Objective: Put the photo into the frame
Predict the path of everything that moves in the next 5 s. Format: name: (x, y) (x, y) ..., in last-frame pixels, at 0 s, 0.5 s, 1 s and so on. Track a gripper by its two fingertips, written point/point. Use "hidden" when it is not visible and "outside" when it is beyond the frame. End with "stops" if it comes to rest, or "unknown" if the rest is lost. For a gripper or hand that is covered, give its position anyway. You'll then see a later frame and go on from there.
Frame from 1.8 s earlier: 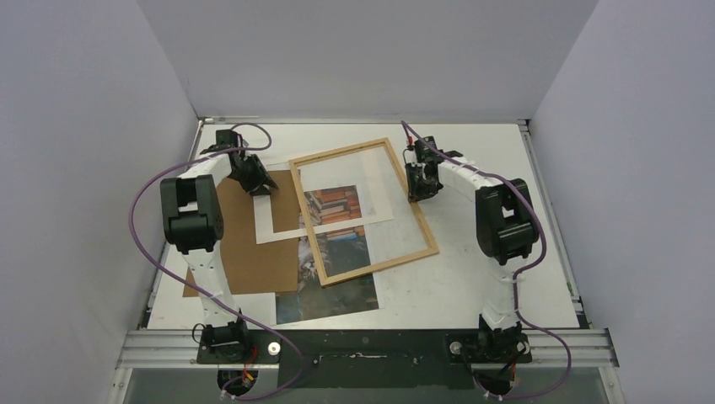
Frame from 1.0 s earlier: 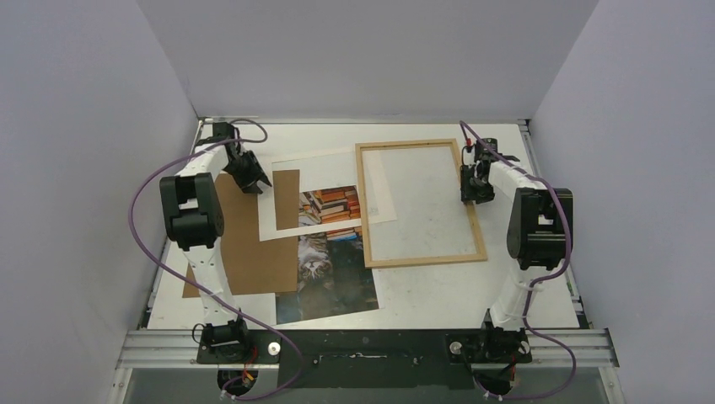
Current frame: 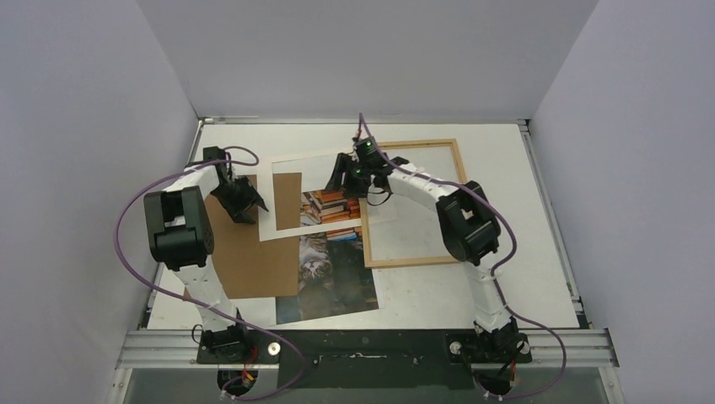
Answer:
white mat border: (323, 191) (326, 191) (329, 190) (332, 188) (333, 186) (327, 184) (321, 180) (316, 177) (309, 174) (303, 173) (301, 172)
robot's left gripper: (255, 221)/(267, 210) (264, 228)/(274, 216) (269, 228)/(276, 217) (272, 223)/(277, 212) (272, 220)/(276, 208) (253, 219)/(267, 197) (265, 197)/(269, 184) (263, 175)/(264, 174) (250, 163)/(251, 161) stops
robot's right gripper: (327, 189)/(343, 194) (292, 207)/(308, 209) (291, 212)/(304, 213) (281, 222)/(294, 224) (274, 225)/(287, 228) (272, 199)/(276, 205) (272, 197)/(275, 203) (288, 198)/(299, 202) (281, 216)/(299, 195) (299, 204)/(316, 184) (300, 195)/(302, 193)

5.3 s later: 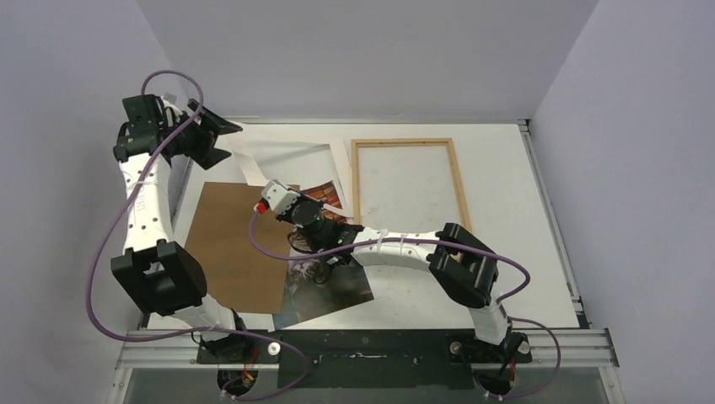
white mat border: (298, 170) (291, 139) (326, 130) (383, 169) (400, 200) (410, 199) stops
robot's left gripper: (230, 151)/(240, 128) (204, 122)/(222, 98) (203, 113)/(224, 91) (254, 144)/(276, 126) (292, 167)/(314, 152) (314, 177)/(337, 166) (318, 175)/(340, 165) (318, 178)/(341, 168) (318, 179)/(341, 168) (314, 183)/(336, 174) (302, 204)/(312, 198)
robot's right gripper: (295, 192)/(297, 190) (284, 150)/(286, 148) (369, 112)/(371, 112) (436, 162)/(438, 163) (448, 178)/(450, 178) (457, 173)/(459, 173) (451, 170)/(453, 170) (444, 171)/(452, 169) (444, 168)/(465, 164) (424, 154)/(443, 158) (334, 184)/(343, 188)

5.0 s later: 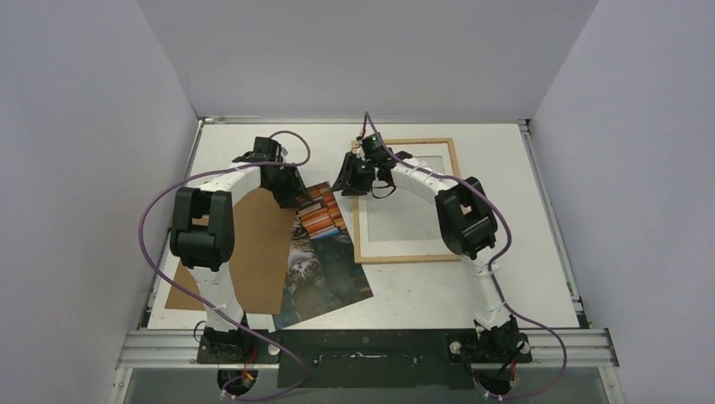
wooden picture frame: (410, 200) (416, 200) (434, 199) stops
white mat border: (410, 200) (416, 200) (434, 199) stops
cat and books photo: (309, 252) (309, 252) (309, 252) (309, 252) (310, 252) (311, 249) (312, 252) (312, 252) (312, 252) (318, 243) (336, 216)
brown backing board: (236, 246) (236, 246) (236, 246) (236, 246) (236, 246) (236, 246) (236, 246) (236, 246) (236, 246) (239, 243) (250, 235)
robot's left gripper: (303, 206)/(312, 200) (318, 202)/(325, 196) (322, 212)/(329, 207) (319, 242)/(325, 239) (315, 250)/(319, 248) (317, 250)/(320, 248) (318, 250)/(321, 248) (324, 262)/(327, 261) (322, 274)/(325, 272) (319, 272)/(323, 270) (298, 208)/(329, 203)
robot's right gripper: (334, 189)/(343, 192) (342, 198)/(353, 200) (358, 206)/(375, 206) (360, 244)/(381, 244) (344, 247)/(360, 250) (345, 246)/(360, 252) (358, 260)/(374, 265) (362, 279)/(378, 282) (352, 286)/(367, 291) (358, 280)/(360, 281) (371, 230)/(372, 231)

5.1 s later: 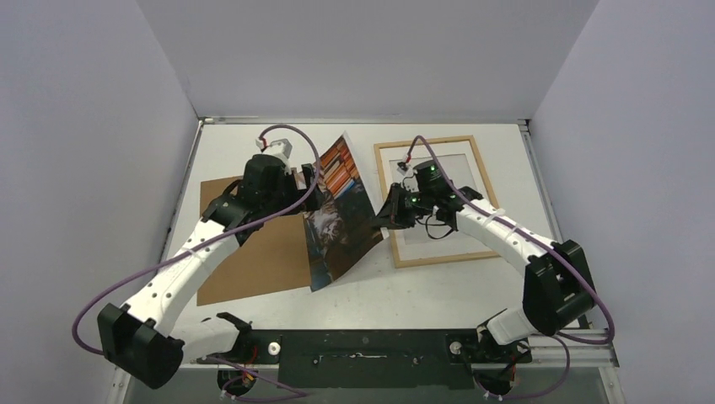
cat and books photo: (338, 212) (356, 179) (378, 167) (381, 164) (379, 162) (378, 159) (379, 156) (384, 146) (380, 132) (378, 145) (379, 159)
robot's left gripper: (291, 202)/(324, 197) (274, 183)/(310, 187) (303, 163)/(334, 181) (357, 161)/(374, 184) (350, 148)/(368, 172) (361, 154)/(369, 165) (370, 160)/(371, 162) (365, 155)/(367, 157) (342, 131)/(343, 133) (334, 139)/(335, 142) (327, 143)/(328, 146)
robot's right gripper: (372, 224)/(374, 225) (377, 182)/(379, 183) (407, 150)/(408, 151) (411, 141)/(411, 143) (410, 140)/(411, 142) (409, 141)/(410, 143) (410, 139)/(411, 141) (426, 102)/(432, 127) (425, 116)/(448, 100) (406, 127)/(428, 97) (404, 163)/(412, 138)

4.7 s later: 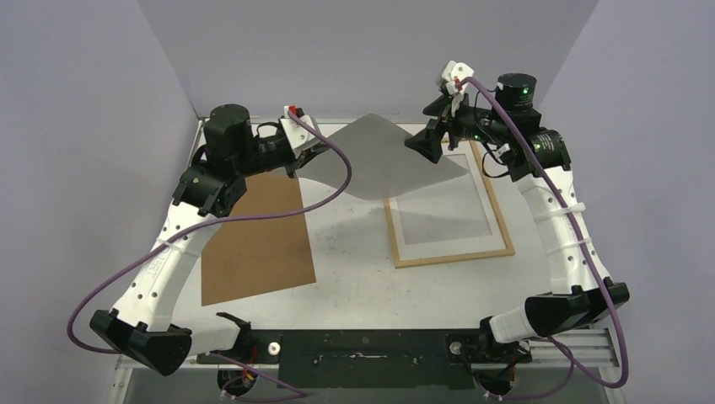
wooden picture frame: (438, 199) (438, 199) (438, 199) (438, 199) (438, 199) (438, 199) (438, 199) (433, 200) (422, 204) (403, 208) (385, 213)
white mat border: (438, 199) (438, 199) (438, 199) (438, 199) (438, 199) (438, 199) (438, 199) (433, 200) (422, 203) (403, 208) (385, 212)
cat and books photo: (380, 158) (379, 159) (378, 159) (413, 154) (474, 144) (502, 140) (499, 145) (491, 152) (472, 158) (431, 169) (391, 181)
robot's left gripper: (328, 143)/(329, 145) (326, 143)/(327, 146) (314, 124)/(329, 150) (285, 125)/(319, 144) (344, 183)/(360, 180) (374, 193)/(393, 190) (378, 201)/(388, 201) (377, 203)/(385, 202) (354, 207)/(360, 207) (317, 213)/(328, 213) (282, 188)/(300, 184)
robot's right gripper: (406, 141)/(423, 110) (402, 170)/(406, 155) (402, 167)/(403, 165) (430, 132)/(432, 131) (492, 125)/(495, 126) (509, 127)/(512, 129) (503, 134)/(506, 135) (495, 135)/(497, 136) (472, 131)/(475, 131) (417, 136)/(419, 136) (391, 145)/(393, 146)

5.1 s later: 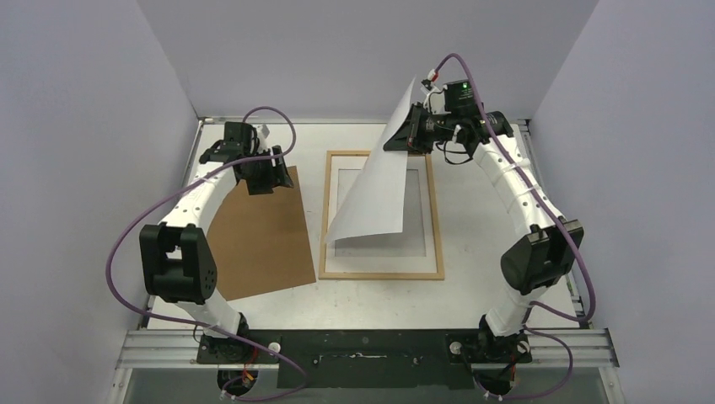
cat and books photo: (379, 184) (367, 181) (374, 198) (381, 209) (381, 211) (381, 207) (380, 202) (378, 199) (376, 197) (373, 192) (371, 189)
robot's left gripper: (274, 190)/(293, 185) (273, 194)/(291, 186) (276, 197)/(294, 189) (280, 197)/(297, 189) (285, 199)/(302, 191) (310, 207)/(326, 200) (317, 206)/(326, 203) (321, 205)/(326, 203) stops
robot's right gripper: (384, 147)/(386, 148) (376, 152)/(378, 153) (399, 182)/(401, 183) (410, 195)/(412, 196) (406, 198)/(407, 198) (402, 193)/(404, 194) (398, 181)/(399, 182) (394, 182)/(395, 183) (390, 175)/(391, 176) (383, 161)/(384, 162) (376, 162)/(377, 163)

